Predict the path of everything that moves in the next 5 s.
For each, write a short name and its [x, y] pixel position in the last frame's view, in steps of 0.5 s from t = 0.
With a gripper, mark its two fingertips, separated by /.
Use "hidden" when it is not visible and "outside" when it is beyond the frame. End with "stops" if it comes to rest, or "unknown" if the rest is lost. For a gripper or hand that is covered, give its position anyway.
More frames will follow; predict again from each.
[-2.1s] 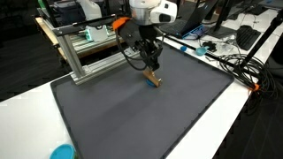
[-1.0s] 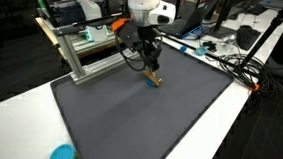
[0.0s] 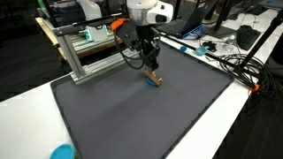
wooden roller with handle: [153, 76] [153, 76] [154, 75] [158, 70] [162, 65] [170, 56] [164, 58] [161, 61] [163, 62] [161, 68] [157, 72]
gripper: [151, 62]/[145, 57] [151, 61]/[146, 56] [152, 60]/[146, 55] [156, 57]/[150, 53] [161, 53]/[155, 48] [177, 27]/[170, 24] [171, 41]/[166, 38] [171, 41]/[166, 37] [175, 41]/[170, 38] [174, 46]/[168, 43] [168, 55]/[164, 51]

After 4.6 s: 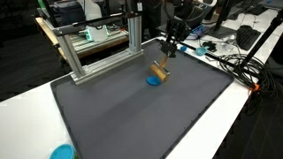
wooden roller with handle: [161, 69] [157, 73] [154, 75] [143, 79] [153, 72] [156, 42] [153, 38] [148, 34] [136, 30] [130, 30] [127, 32]
gripper: [173, 48]/[168, 44] [168, 55]/[164, 51] [167, 56]/[162, 52] [157, 63]/[153, 58] [165, 52]/[162, 47] [163, 1]/outside [160, 6]/[161, 5] outside outside [127, 6]/[134, 4] [123, 7]/[130, 5]

